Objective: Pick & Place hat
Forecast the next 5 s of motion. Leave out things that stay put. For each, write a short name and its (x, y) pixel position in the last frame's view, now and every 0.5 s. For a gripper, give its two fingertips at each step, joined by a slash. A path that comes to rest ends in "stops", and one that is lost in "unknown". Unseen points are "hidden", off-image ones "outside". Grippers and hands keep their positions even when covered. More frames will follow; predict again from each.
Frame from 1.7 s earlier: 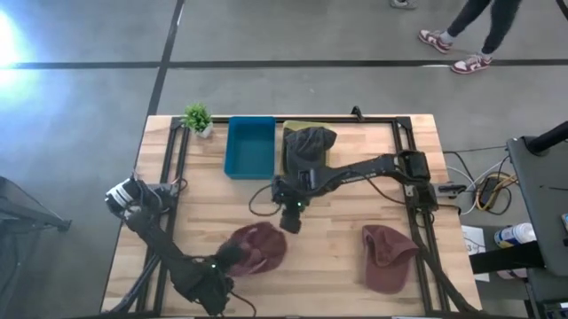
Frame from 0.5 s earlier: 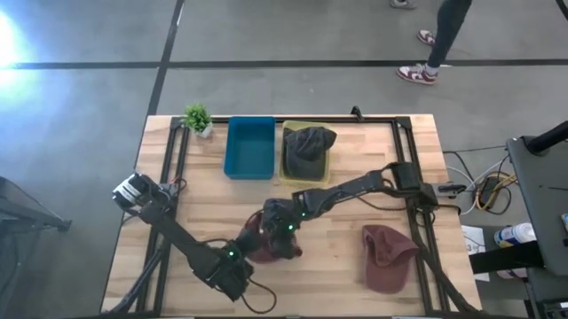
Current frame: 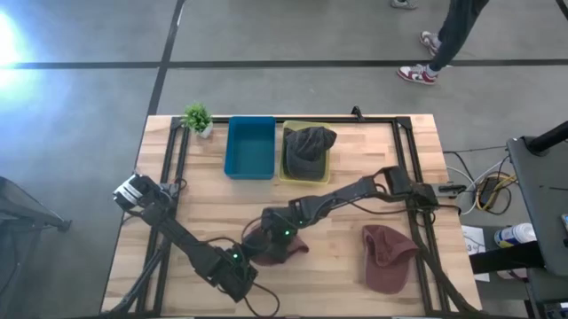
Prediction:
maroon baseball cap: (272, 243) (273, 239) (273, 236) (271, 234) (269, 231) (269, 226) (263, 204) (256, 178) (249, 159) (245, 151) (246, 148)
robot's left gripper: (260, 244)/(260, 245) (260, 240)/(259, 240) (260, 238)/(260, 238) (257, 235)/(257, 235) (252, 230)/(251, 231) (254, 227)/(254, 227) (255, 224)/(255, 225) (257, 206)/(257, 207) (248, 168)/(248, 168) (248, 153)/(249, 153) (255, 149)/(256, 149)
robot's right gripper: (269, 255)/(270, 249) (272, 246)/(272, 238) (286, 225)/(285, 217) (296, 247)/(296, 241) (289, 225)/(289, 218) (279, 226)/(280, 222) (277, 197)/(278, 191) (307, 161)/(310, 156) (320, 164)/(324, 161) stops

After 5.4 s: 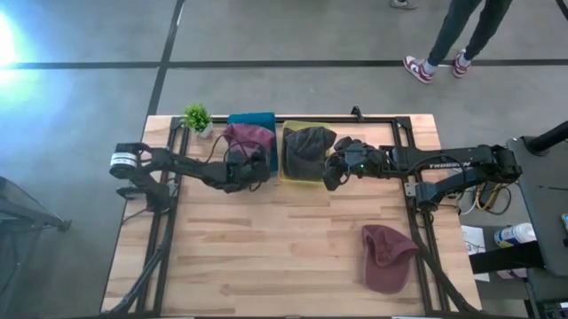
robot's left gripper: (263, 157)/(265, 154) (261, 168)/(264, 165) (261, 196)/(265, 194) (235, 158)/(239, 156) (224, 139)/(229, 137) (234, 139)/(239, 138) (246, 141)/(251, 139) (261, 133)/(265, 134) (272, 170)/(275, 174) (271, 180)/(274, 184) (261, 178)/(264, 182)
robot's right gripper: (320, 163)/(324, 160) (320, 163)/(324, 160) (321, 162)/(324, 158) (321, 164)/(324, 161) (320, 165)/(324, 161) (321, 164)/(325, 160) (324, 167)/(328, 164) (357, 204)/(360, 200) (369, 235)/(378, 227) (364, 252)/(376, 241) (373, 260)/(377, 256)

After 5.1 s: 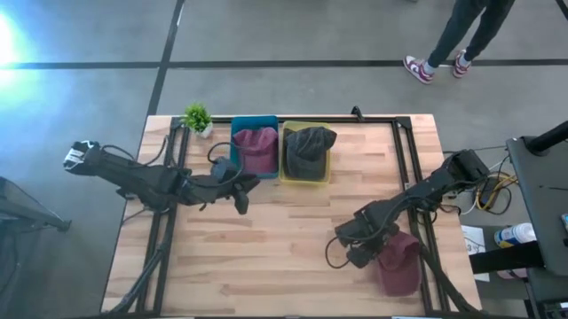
maroon baseball cap: (399, 263) (307, 237) (255, 172) (245, 144) (249, 147) (254, 149) stops
robot's left gripper: (258, 177)/(261, 181) (243, 168)/(246, 172) (232, 167)/(235, 170) (231, 174)/(234, 177) (226, 170)/(230, 173) (226, 169)/(229, 172) (224, 167)/(227, 170) stops
robot's right gripper: (374, 260)/(376, 257) (318, 236)/(318, 236) (269, 161)/(269, 161) (251, 135)/(251, 135) (258, 143)/(258, 143) (270, 147)/(271, 146) (274, 137)/(276, 133) (265, 135)/(267, 131) (264, 134)/(267, 131) (278, 141)/(280, 138) (264, 140)/(265, 137)

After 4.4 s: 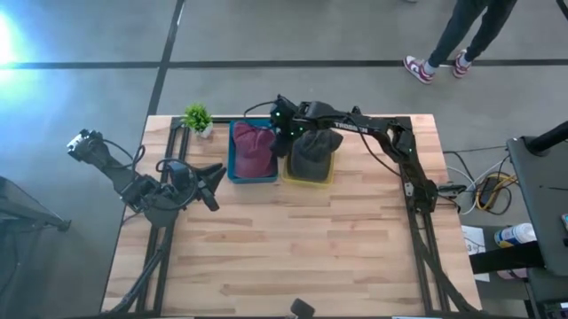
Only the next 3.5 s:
robot's left gripper: (223, 165)/(226, 168) (222, 164)/(226, 167) (222, 164)/(226, 167) (227, 166)/(231, 170) (245, 169)/(245, 174) (223, 173)/(223, 177) (222, 173)/(221, 177) (226, 180)/(227, 184)
robot's right gripper: (279, 140)/(281, 137) (267, 141)/(268, 138) (267, 142)/(269, 138) (267, 135)/(269, 129) (291, 159)/(292, 153) (325, 165)/(327, 160) (341, 184)/(340, 179) (347, 183)/(346, 179)

